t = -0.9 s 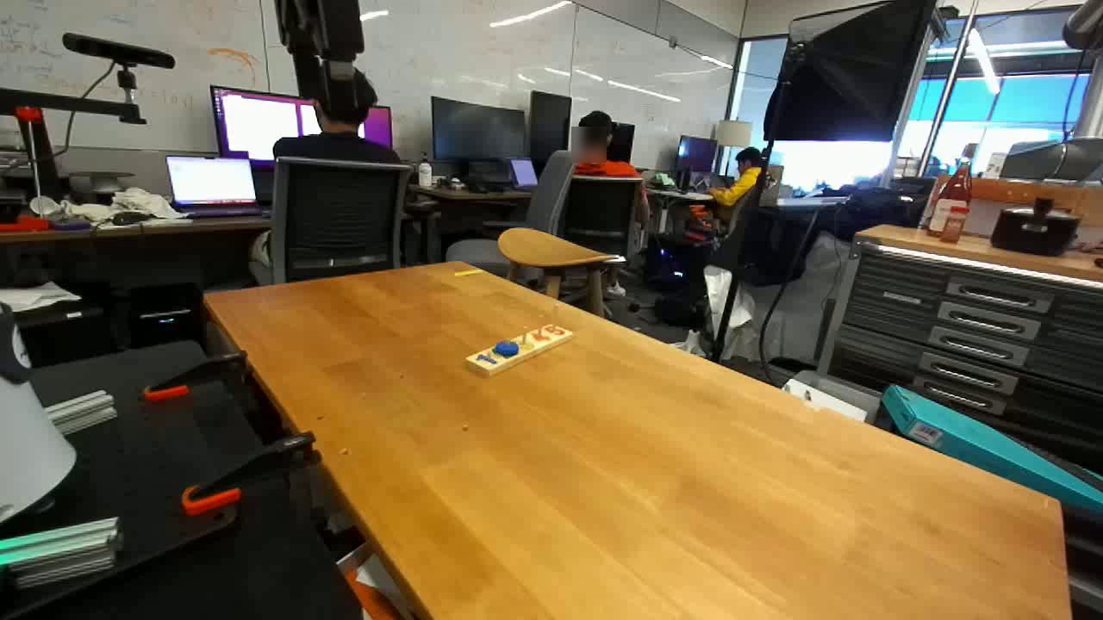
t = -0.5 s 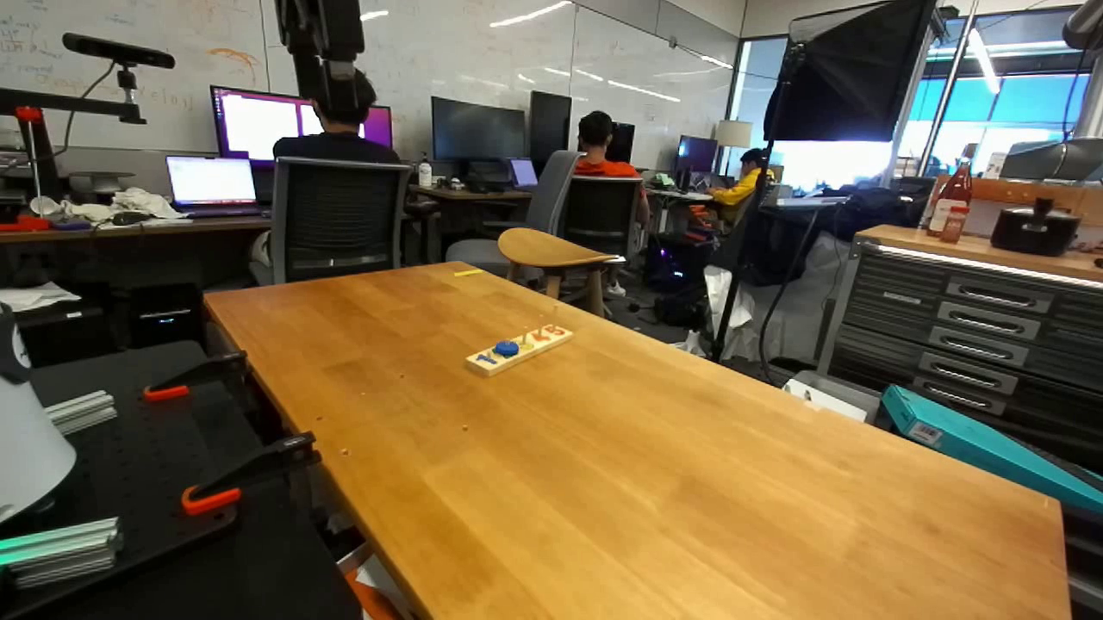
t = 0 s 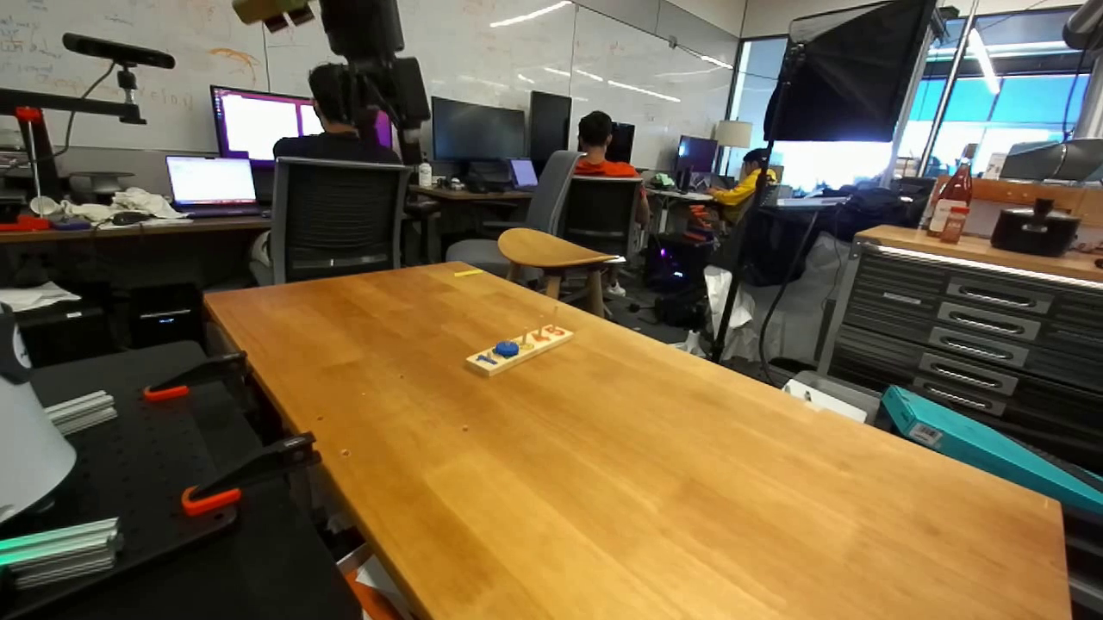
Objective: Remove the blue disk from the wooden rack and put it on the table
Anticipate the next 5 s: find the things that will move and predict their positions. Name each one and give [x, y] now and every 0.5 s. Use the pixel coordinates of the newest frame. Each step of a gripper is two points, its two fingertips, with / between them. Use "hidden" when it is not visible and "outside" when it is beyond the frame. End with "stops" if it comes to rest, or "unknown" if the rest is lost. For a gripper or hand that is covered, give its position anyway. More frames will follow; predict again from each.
blue disk: [505, 348] [505, 348] [505, 348] [505, 348] [505, 348] [508, 336] [512, 322] [552, 319] [548, 374] stops
black robot gripper: [370, 153]/[412, 165] [421, 216]/[460, 230] [471, 279]/[507, 294] [483, 308]/[516, 323] [489, 331]/[518, 346] [497, 329]/[520, 340] [505, 322]/[521, 329] [545, 319]/[562, 326] [543, 349]/[565, 360] [517, 275]/[553, 289] [488, 189]/[524, 198]

